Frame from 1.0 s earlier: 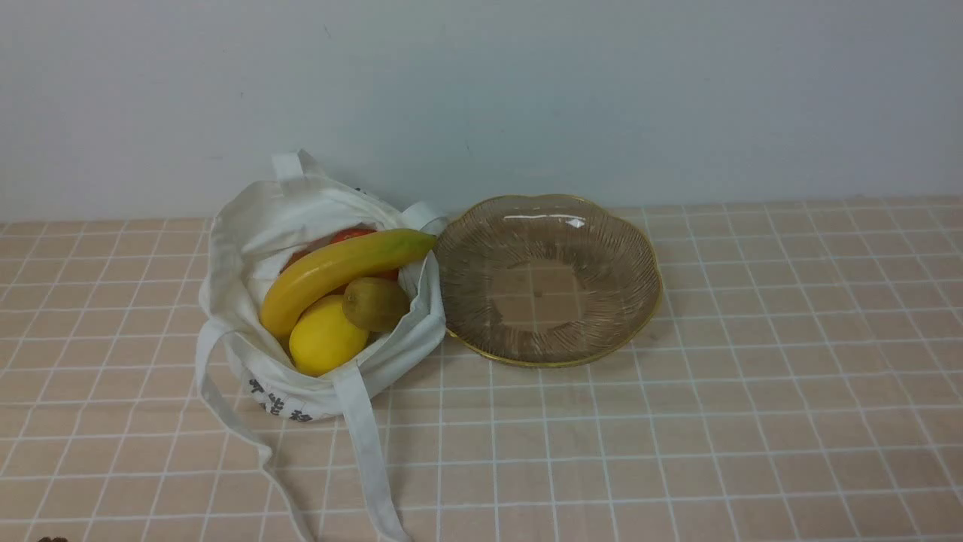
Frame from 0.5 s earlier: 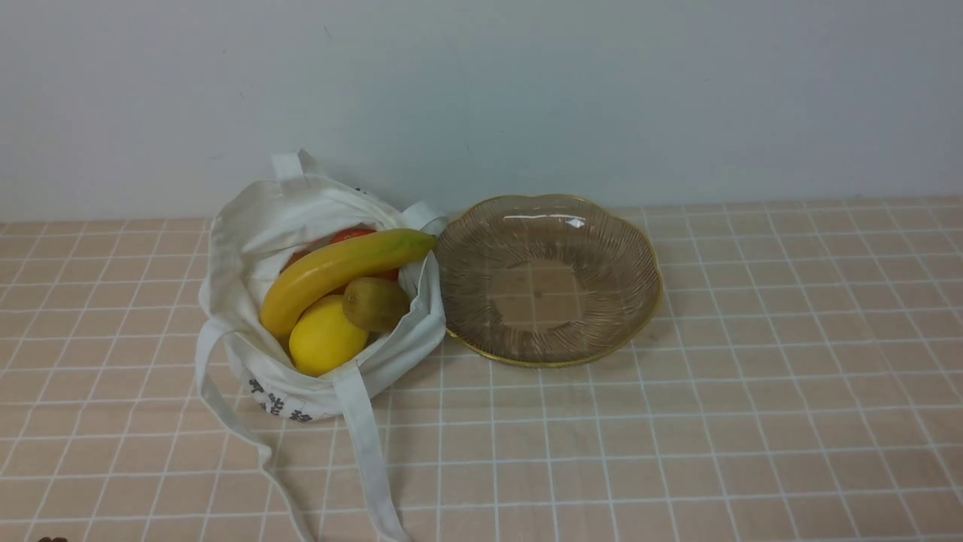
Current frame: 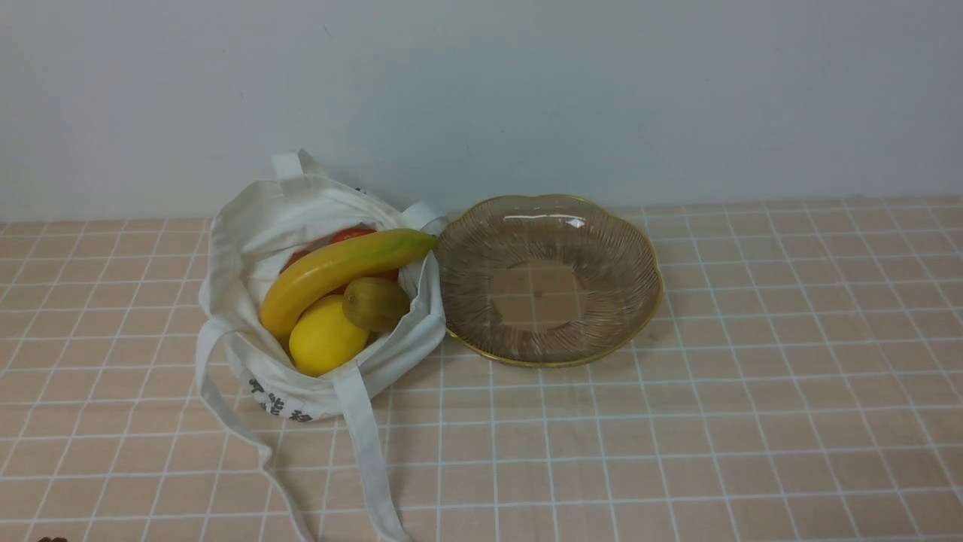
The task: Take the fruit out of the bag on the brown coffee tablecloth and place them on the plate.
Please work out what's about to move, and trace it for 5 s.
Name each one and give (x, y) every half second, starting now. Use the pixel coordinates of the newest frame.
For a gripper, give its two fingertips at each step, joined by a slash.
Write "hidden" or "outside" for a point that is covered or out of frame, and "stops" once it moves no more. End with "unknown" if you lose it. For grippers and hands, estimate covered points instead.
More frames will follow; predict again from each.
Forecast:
yellow banana: (336, 269) (336, 269) (336, 269) (336, 269) (336, 269) (336, 269) (336, 269) (334, 266) (318, 238) (259, 164) (359, 196)
robot's left gripper: outside outside outside (143, 540)/(143, 540) (145, 468)/(145, 468) (175, 358)/(175, 358) (261, 264)/(274, 269) (269, 260)/(324, 290) (288, 284)/(315, 302) (209, 208)/(243, 230) (379, 161)/(415, 164)

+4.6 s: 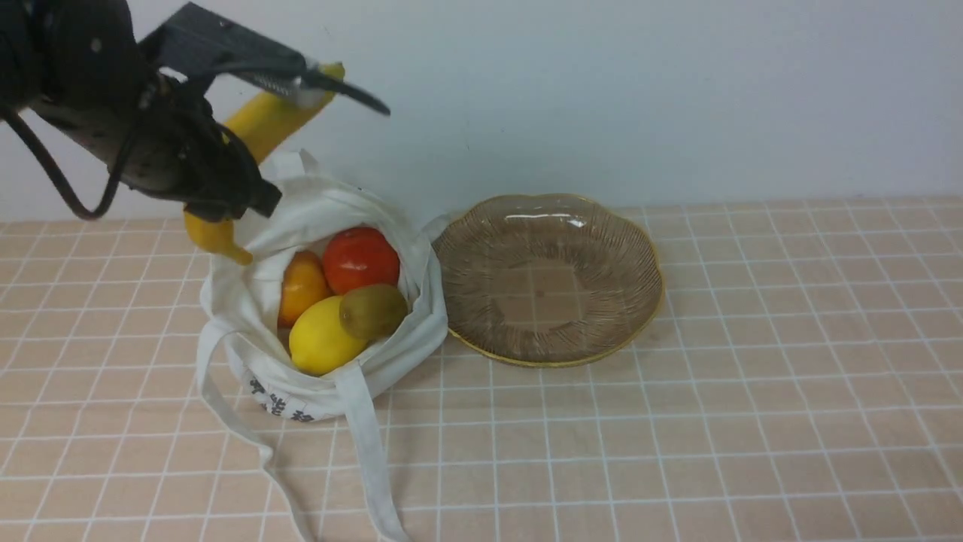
yellow banana: (247, 149) (387, 207) (527, 265) (539, 291) (524, 304) stops
robot's left gripper: (198, 184)/(236, 203) (443, 185)/(477, 187) (529, 248)/(564, 244) (520, 218)/(572, 220) outside (292, 146)/(292, 146) (163, 409)/(163, 409) (171, 497)/(171, 497) (142, 522)/(142, 522) outside outside

